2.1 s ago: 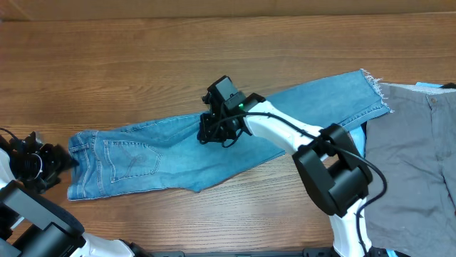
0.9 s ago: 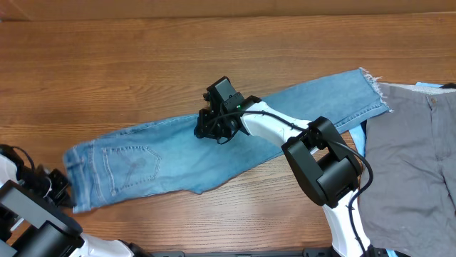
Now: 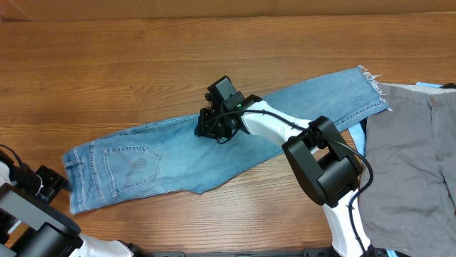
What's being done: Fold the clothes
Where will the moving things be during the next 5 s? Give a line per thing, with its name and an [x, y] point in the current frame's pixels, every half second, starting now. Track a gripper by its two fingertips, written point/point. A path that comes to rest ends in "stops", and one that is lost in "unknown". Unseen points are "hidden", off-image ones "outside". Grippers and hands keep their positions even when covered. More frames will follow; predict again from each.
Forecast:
blue denim jeans: [216, 144] [216, 144] [216, 144] [212, 144] [200, 143] [196, 143] [195, 143] [190, 143] stops
robot's left gripper: [56, 209]/[71, 191] [79, 210]/[79, 210] [59, 186]/[62, 181] [96, 193]/[96, 193] [60, 173]/[60, 173] [30, 149]/[37, 139] [81, 168]/[84, 165] [65, 185]/[68, 181] [61, 187]/[66, 181] stops
robot's right gripper: [198, 133]/[201, 134] [198, 133]/[201, 134] [203, 134]/[208, 135] [234, 93]/[243, 95] [271, 105]/[283, 109] [334, 102]/[348, 113] [349, 113]/[359, 122] [344, 97]/[354, 106] [334, 95]/[341, 101] [340, 105]/[340, 105] [356, 107]/[362, 112]

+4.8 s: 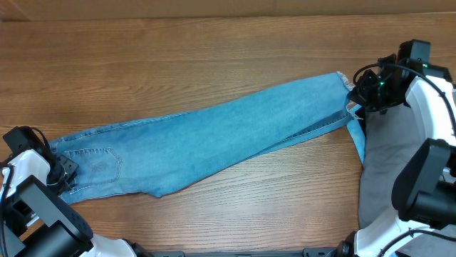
blue denim jeans: [187, 144] [187, 145] [191, 144] [197, 141] [203, 138] [213, 131] [185, 142] [181, 144] [184, 144] stops
robot's left gripper: [61, 187]/[66, 181] [61, 188]/[70, 177] [68, 186]/[83, 169] [35, 158]/[64, 130] [27, 146]/[60, 117] [25, 135]/[61, 109] outside/[37, 81] outside/[37, 78] [12, 122]/[54, 96] [67, 155]/[93, 133] [88, 176]/[110, 155]
robot's right gripper: [350, 97]/[350, 97] [360, 96]/[373, 106] [349, 85]/[366, 94] [334, 106]/[337, 107] [359, 81]/[360, 81] [322, 58]/[322, 58] [173, 113]/[173, 113] [117, 160]/[132, 151] [196, 113]/[214, 112] [241, 105]/[258, 106] [236, 114]/[254, 115]

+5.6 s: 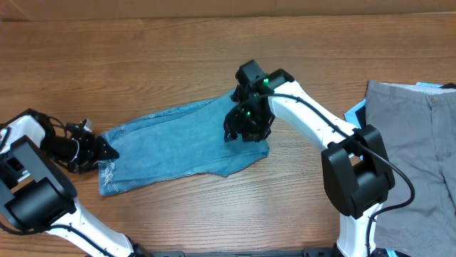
blue denim jeans: [186, 143] [170, 132] [154, 120] [190, 119] [199, 120] [199, 120] [204, 120] [209, 120] [206, 107] [157, 80] [96, 65]
robot's left gripper: [108, 164]/[120, 155] [114, 158]/[115, 157] [93, 110]/[94, 110] [179, 89]/[184, 88] [174, 101]/[209, 97] [153, 104]/[155, 103] [154, 119]/[167, 116] [163, 125]/[190, 120] [196, 129]/[197, 128] [119, 62]/[120, 61] [90, 84]/[92, 79]
robot's right gripper: [227, 142]/[244, 141] [225, 152]/[238, 152] [230, 133]/[245, 133] [248, 122]/[264, 125] [247, 118]/[268, 120] [204, 110]/[211, 108] [234, 140]/[236, 140] [236, 138]/[240, 139] [241, 139]/[245, 140] [268, 106]/[273, 107] [275, 117]/[280, 118]

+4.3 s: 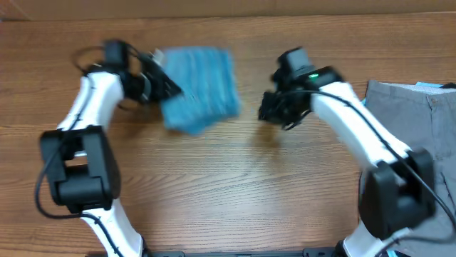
blue denim jeans: [197, 89] [98, 67] [93, 63] stops
robot's left gripper: [174, 86]/[175, 86] [90, 81]/[91, 80] [85, 88]/[90, 62] [74, 105]/[99, 85] [97, 142]/[149, 148] [78, 164]/[133, 165] [78, 164]/[133, 165] [78, 164]/[133, 165] [78, 164]/[133, 165] [78, 164]/[133, 165] [72, 150]/[129, 150]
robot's right gripper: [261, 117]/[266, 118] [270, 112]/[275, 113] [277, 118]/[283, 119] [287, 90]/[300, 91] [354, 110]/[401, 103] [351, 137]/[396, 132] [388, 115]/[441, 118] [355, 134]/[396, 139] [338, 138]/[375, 141] [333, 142]/[369, 145] [333, 142]/[369, 145]

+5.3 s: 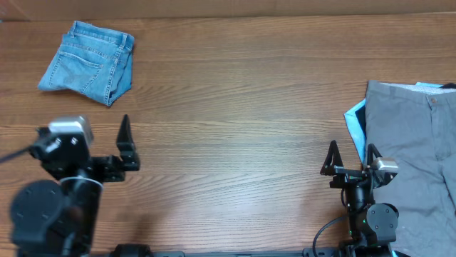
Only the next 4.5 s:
robot's left gripper: [72, 118]/[127, 116] [99, 143]/[142, 140] [115, 153]/[153, 149] stops

